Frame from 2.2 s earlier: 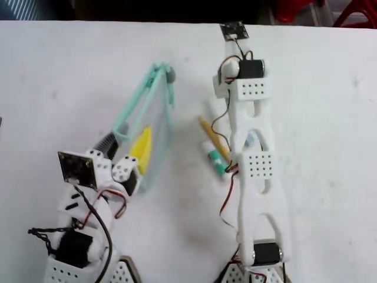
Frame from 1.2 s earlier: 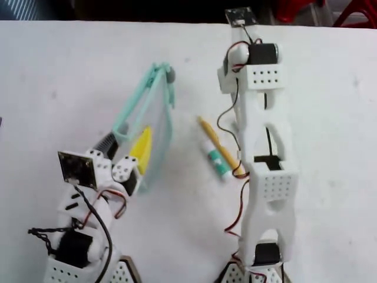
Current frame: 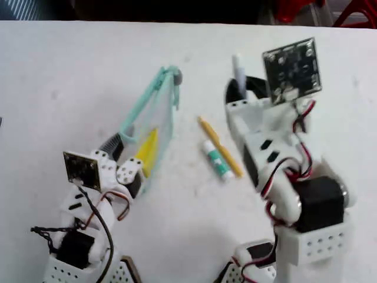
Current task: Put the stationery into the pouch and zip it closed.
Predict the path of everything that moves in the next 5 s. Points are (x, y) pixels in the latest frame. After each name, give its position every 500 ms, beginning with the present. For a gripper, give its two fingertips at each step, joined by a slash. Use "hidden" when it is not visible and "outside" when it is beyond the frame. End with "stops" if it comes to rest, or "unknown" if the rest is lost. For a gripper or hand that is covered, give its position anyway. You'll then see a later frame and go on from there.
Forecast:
translucent teal zip pouch: (154, 124) (167, 128) (167, 128) (167, 129) (165, 128) (164, 127) (160, 126) (155, 124) (149, 123) (150, 122) (155, 122)
white and lavender pen: (245, 104) (168, 87) (141, 89) (153, 116) hidden hidden hidden hidden (156, 133) (159, 133) (165, 131)
left gripper: (133, 126)/(157, 128) (147, 131)/(173, 141) (147, 131)/(172, 141) (147, 131)/(171, 141) (145, 132)/(170, 140) (144, 132)/(168, 138) (139, 131)/(161, 134) (131, 130)/(151, 130) (123, 128)/(141, 126) (125, 127)/(144, 126) (133, 126)/(155, 128)
right gripper: (232, 79)/(245, 77) (146, 65)/(161, 55) (117, 66)/(130, 56) (133, 98)/(145, 88) (159, 89)/(181, 76) (185, 80)/(217, 63) (197, 87)/(229, 71) (199, 104)/(226, 92) (202, 121)/(222, 113) (205, 126)/(219, 120) (207, 122)/(217, 118)

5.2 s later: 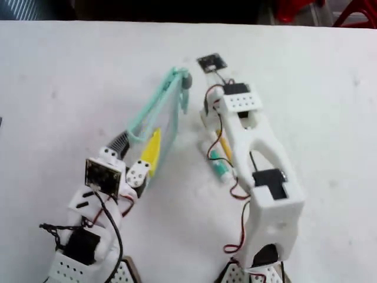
yellow pen: (221, 140) (234, 106) (225, 97) (238, 112) (204, 94) (177, 86) (150, 78) (158, 89) (170, 102) (162, 108) (164, 121)
left gripper: (136, 126)/(159, 129) (136, 126)/(159, 129) (138, 126)/(164, 131) (138, 126)/(164, 131) (143, 128)/(169, 134) (143, 129)/(170, 135) (144, 130)/(170, 137) (143, 130)/(170, 135) stops
right gripper: (208, 120)/(216, 117) (224, 89)/(234, 85) (213, 85)/(227, 81) (227, 98)/(244, 93) (193, 83)/(209, 74) (165, 75)/(180, 67) (136, 68)/(151, 60) (148, 78)/(161, 71) (162, 90)/(176, 85) (155, 95)/(171, 88) (162, 93)/(188, 80)

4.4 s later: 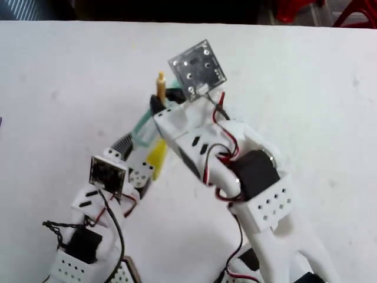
translucent teal zip pouch: (161, 124) (162, 124) (162, 125) (163, 126) (166, 128) (169, 128) (170, 129) (163, 127) (157, 125) stops
yellow pen: (162, 105) (164, 121) (162, 120) (163, 120) (167, 122) (171, 124) (171, 125) hidden hidden hidden hidden
left gripper: (140, 129)/(166, 134) (141, 129)/(167, 134) (141, 129)/(169, 135) (142, 130)/(171, 137) (143, 132)/(173, 141) (145, 132)/(174, 141) (146, 131)/(174, 141) (141, 133)/(170, 140) (137, 133)/(166, 139) stops
right gripper: (153, 96)/(166, 90) (161, 93)/(190, 78) (164, 96)/(181, 87) (164, 98)/(173, 94) (159, 101)/(167, 96) (168, 101)/(176, 96) (170, 103)/(178, 98) (160, 106)/(168, 100) (151, 107)/(158, 101) (148, 109)/(155, 104) (147, 113)/(154, 107)

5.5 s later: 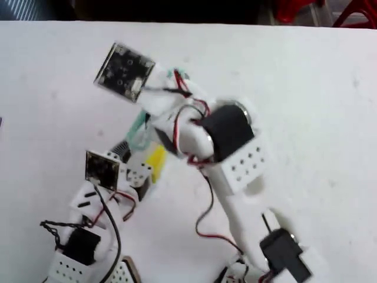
translucent teal zip pouch: (157, 126) (163, 121) (166, 117) (165, 114) stops
light blue eraser: hidden hidden hidden hidden (244, 133) (246, 133) (248, 133) (248, 133) (251, 137) (235, 127) (205, 105)
left gripper: (136, 136)/(165, 141) (141, 133)/(166, 137) (143, 131)/(165, 134) (141, 130)/(162, 133) (138, 130)/(160, 131) (138, 130)/(160, 131) (138, 130)/(160, 131) (138, 130)/(160, 131) (138, 130)/(160, 131) (139, 130)/(161, 133) (140, 132)/(164, 135)
right gripper: (147, 117)/(154, 111) (158, 106)/(176, 93) (175, 104)/(200, 89) (202, 116)/(226, 106) (229, 128)/(252, 123) (239, 127)/(261, 125) (239, 126)/(260, 125) (239, 127)/(256, 126) (242, 130)/(257, 129) (226, 118)/(240, 116) (194, 98)/(209, 93)

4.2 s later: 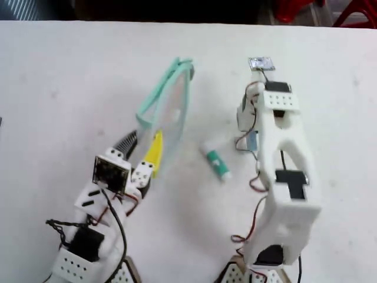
translucent teal zip pouch: (164, 112) (164, 114) (163, 115) (162, 117) (159, 119) (161, 123) (171, 126) (175, 128) (173, 125) (171, 122) (171, 121)
yellow pen: (176, 99) hidden hidden hidden hidden hidden (180, 116) (183, 120) (181, 115) (179, 111) (180, 109)
light blue eraser: (253, 139) (223, 118) (193, 97) (166, 82) (148, 91) (151, 94) (168, 102) (173, 109) (171, 106) (170, 102) hidden
left gripper: (138, 130)/(160, 131) (139, 131)/(163, 134) (141, 132)/(166, 136) (142, 133)/(168, 139) (142, 134)/(167, 140) (143, 134)/(168, 141) (145, 133)/(171, 143) (149, 133)/(174, 144) (147, 133)/(172, 143) (145, 133)/(170, 142) (144, 133)/(170, 141)
right gripper: (245, 131)/(259, 130) (213, 110)/(228, 107) (181, 89)/(196, 84) (152, 75)/(167, 67) (135, 86)/(150, 77) (139, 87)/(156, 82) (156, 98)/(175, 93) (162, 104)/(180, 99) (161, 101)/(178, 96) (159, 98)/(177, 94) (169, 98)/(199, 85)

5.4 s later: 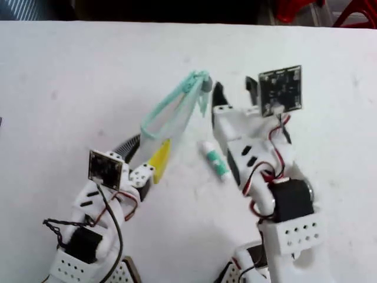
translucent teal zip pouch: (170, 121) (151, 118) (151, 118) (150, 118) (150, 118) (150, 118) (150, 118) (152, 118) (161, 119) (166, 121) (167, 123)
yellow pen: (179, 108) (160, 104) (160, 104) (159, 103) (159, 103) (159, 103) (159, 103) (160, 103) hidden hidden hidden
green and white glue stick: (216, 161) (216, 161) (214, 162) (213, 163) (213, 163) (216, 161) (216, 143) (206, 117) (164, 101) (148, 95) (147, 96)
left gripper: (144, 133)/(170, 139) (125, 133)/(150, 131) (125, 133)/(150, 131) (125, 133)/(150, 131) (125, 133)/(150, 131) (125, 133)/(150, 131) (125, 133)/(150, 132) (128, 134)/(153, 133) (139, 135)/(162, 140) (144, 135)/(167, 143) (144, 134)/(168, 143)
right gripper: (218, 81)/(247, 77) (216, 136)/(240, 129) (210, 147)/(231, 139) (205, 157)/(221, 149) (204, 160)/(217, 153) (207, 157)/(220, 150) (205, 137)/(219, 131) (191, 110)/(207, 102) (145, 92)/(163, 79) (127, 86)/(145, 72) (129, 89)/(145, 76)

